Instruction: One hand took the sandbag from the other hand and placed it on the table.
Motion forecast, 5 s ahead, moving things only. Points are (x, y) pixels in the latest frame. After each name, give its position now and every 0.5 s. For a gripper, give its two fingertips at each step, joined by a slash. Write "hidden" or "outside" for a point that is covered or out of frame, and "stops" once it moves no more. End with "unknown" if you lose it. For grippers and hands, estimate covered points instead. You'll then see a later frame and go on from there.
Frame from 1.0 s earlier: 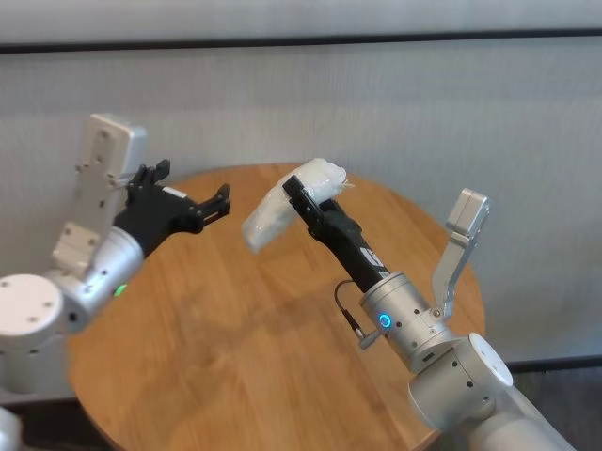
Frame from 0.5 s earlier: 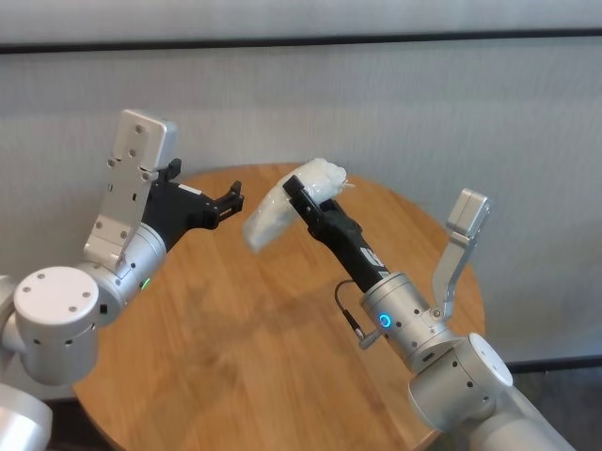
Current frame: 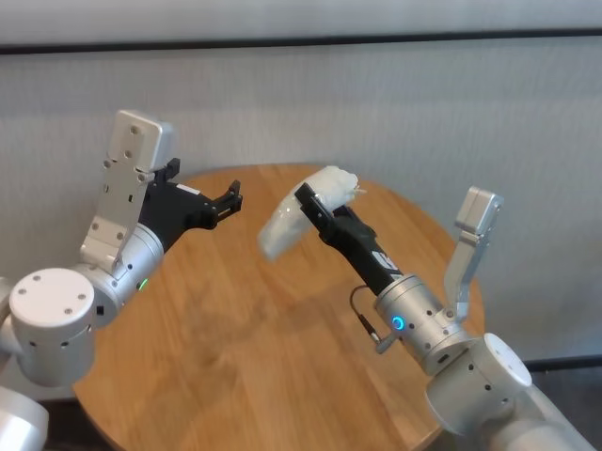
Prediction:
white sandbag: (308, 210) (342, 226) (377, 241) (411, 256) (423, 265) (416, 274) (406, 282) (402, 280) (384, 277) stops
robot's right gripper: (302, 185)/(323, 192) (331, 194)/(355, 200) (365, 219)/(390, 221) (394, 234)/(420, 234) (403, 242)/(429, 241) (394, 256)/(419, 253) (384, 263)/(408, 259) (380, 263)/(406, 258) (377, 264)/(410, 258) (376, 265)/(413, 258) (381, 265)/(420, 257)

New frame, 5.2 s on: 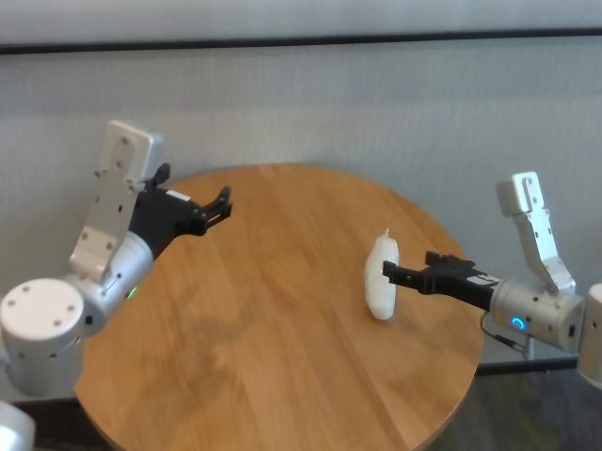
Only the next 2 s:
robot's left gripper: (154, 169)/(211, 192) (99, 215)/(154, 241) (71, 235)/(126, 262) stops
robot's right gripper: (392, 266)/(432, 256) (435, 264)/(483, 243) (452, 259)/(504, 233) stops

